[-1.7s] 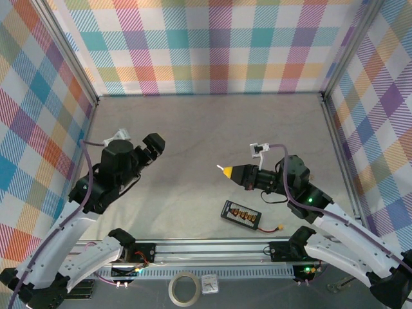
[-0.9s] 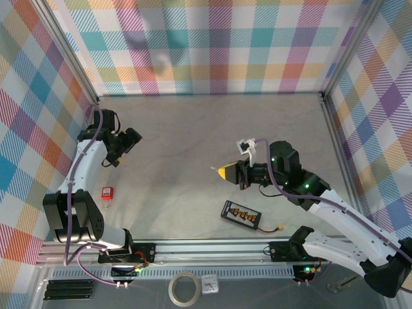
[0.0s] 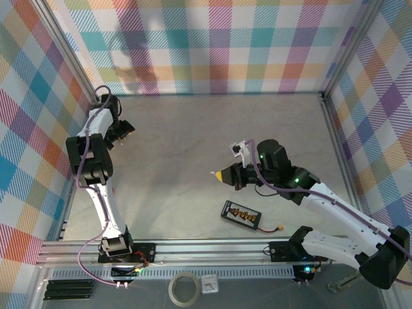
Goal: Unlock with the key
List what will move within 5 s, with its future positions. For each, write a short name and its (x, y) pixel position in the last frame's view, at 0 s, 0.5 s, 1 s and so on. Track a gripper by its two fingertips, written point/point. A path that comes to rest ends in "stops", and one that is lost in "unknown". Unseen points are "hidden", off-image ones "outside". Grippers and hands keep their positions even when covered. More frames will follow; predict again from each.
brass padlock: (121, 140) (121, 140) (121, 140) (121, 140) (136, 142) hidden (196, 161) (201, 166) (206, 172) stops
small silver key: (216, 173) (214, 174) (213, 174) (215, 172) (229, 164) (237, 161) (231, 165) (227, 168) (222, 172) (222, 175) (223, 176)
robot's left gripper: (113, 147)/(128, 135) (113, 144)/(125, 134) (114, 142)/(125, 135) (117, 142)/(125, 138) (139, 139)/(147, 136) (181, 136)/(188, 142) (195, 156)/(197, 166) (208, 166)/(207, 177) stops
robot's right gripper: (217, 175)/(217, 175) (216, 175)/(216, 175) (215, 176)/(215, 176) (215, 173)/(216, 173) (231, 166)/(231, 166) (239, 163)/(240, 163) (232, 168)/(233, 168) (226, 173)/(226, 173) (224, 172)/(225, 172) (224, 175)/(224, 175) (225, 175)/(225, 175)

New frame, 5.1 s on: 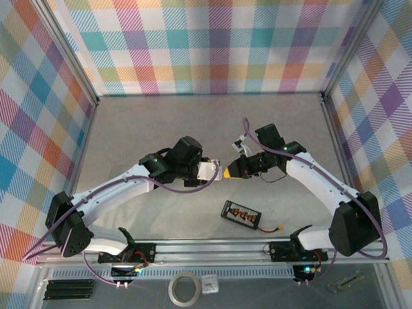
brass padlock: (207, 171) (207, 171) (207, 171) (207, 171) (206, 173) (205, 175) (205, 177) (209, 177) (214, 175) (216, 173) (217, 170)
small silver key: (223, 176) (223, 175) (223, 174) (223, 175) (222, 176) (220, 177) (220, 177) (221, 173) (223, 173) (225, 169) (226, 167)
robot's right gripper: (225, 176)/(225, 176) (225, 175)/(225, 175) (224, 174)/(224, 174) (224, 175)/(224, 175) (223, 176)/(223, 176) (223, 177)/(223, 177) (222, 176)/(222, 176) (222, 172)/(223, 172) (224, 171)/(224, 171) (226, 167)/(227, 167) (228, 165)/(228, 165)

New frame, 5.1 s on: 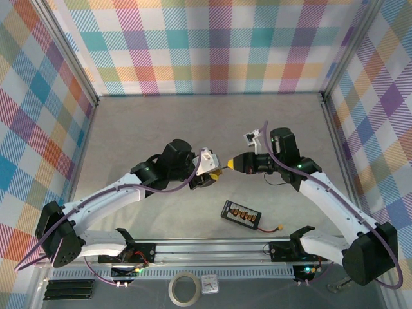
brass padlock: (217, 170) (218, 168) (219, 166) (220, 164) (220, 164) (220, 166) (219, 169) (217, 173) (217, 174) (216, 178) (209, 188)
small silver key: (227, 167) (227, 165) (228, 162) (229, 160) (229, 161) (228, 163) (227, 165) (226, 169) (228, 169) (234, 169) (238, 172)
robot's left gripper: (213, 165)/(216, 175) (213, 159)/(217, 170) (217, 159)/(220, 170) (218, 159)/(221, 170) (218, 160)/(221, 171) (217, 161)/(220, 173) (217, 165)/(219, 176) (216, 169)/(219, 179) (215, 169)/(218, 180) (212, 173)/(215, 183) (196, 191)/(199, 200)
robot's right gripper: (228, 164)/(229, 164) (234, 155)/(234, 155) (232, 157)/(232, 157) (232, 157)/(232, 157) (231, 158)/(231, 158) (230, 160)/(230, 160) (228, 163)/(229, 163) (227, 167)/(227, 167) (227, 168)/(227, 168) (241, 164)/(242, 164) (244, 168)/(245, 168)

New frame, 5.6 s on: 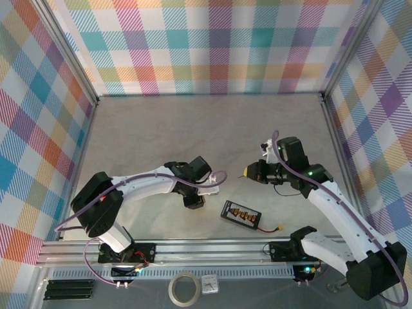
small silver key: (243, 176) (243, 177) (243, 178) (244, 180) (245, 181) (247, 185) (248, 189) (250, 191) (250, 192) (250, 194) (250, 196)
robot's left gripper: (197, 194)/(199, 203) (196, 197)/(197, 206) (196, 197)/(195, 206) (199, 186)/(199, 201) (193, 189)/(196, 190) (186, 210)/(186, 210) (193, 200)/(193, 200) (195, 193)/(195, 193) (193, 193)/(205, 193) (195, 195)/(209, 197) (196, 194)/(209, 196)
robot's right gripper: (245, 173)/(245, 173) (245, 175)/(246, 175) (246, 176)/(246, 176) (247, 177)/(247, 177) (248, 178)/(248, 179) (248, 181)/(249, 181) (251, 186)/(252, 186) (252, 189)/(253, 189) (253, 188)/(253, 188) (253, 192)/(254, 192) (254, 192)/(254, 192)

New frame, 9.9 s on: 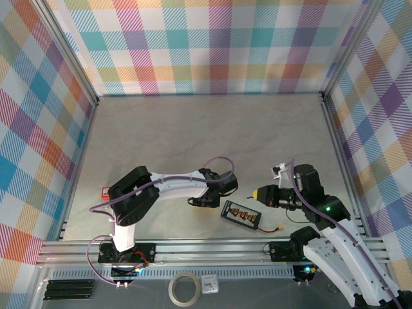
brass padlock: hidden hidden hidden hidden (200, 195) (200, 194) (199, 193) (205, 171) (213, 143) (221, 115) (222, 115)
small silver key: (251, 198) (251, 198) (252, 198) (251, 199) (251, 199) (251, 199) (251, 199) (249, 179) (246, 154) (243, 129) (245, 123)
robot's left gripper: (198, 201)/(208, 202) (199, 201)/(208, 201) (198, 199)/(205, 198) (198, 196)/(199, 196) (197, 195)/(202, 195) (198, 192)/(205, 192) (196, 193)/(202, 193) (198, 193)/(201, 193) (210, 159)/(214, 158) (222, 113)/(222, 111) (224, 113)/(224, 111)
robot's right gripper: (254, 194)/(255, 194) (254, 195)/(255, 195) (254, 195)/(255, 195) (254, 195)/(254, 195) (254, 196)/(254, 196) (254, 196)/(254, 196) (254, 196)/(254, 196) (254, 196)/(255, 196) (247, 173)/(247, 173) (246, 128)/(246, 128) (248, 123)/(248, 123)

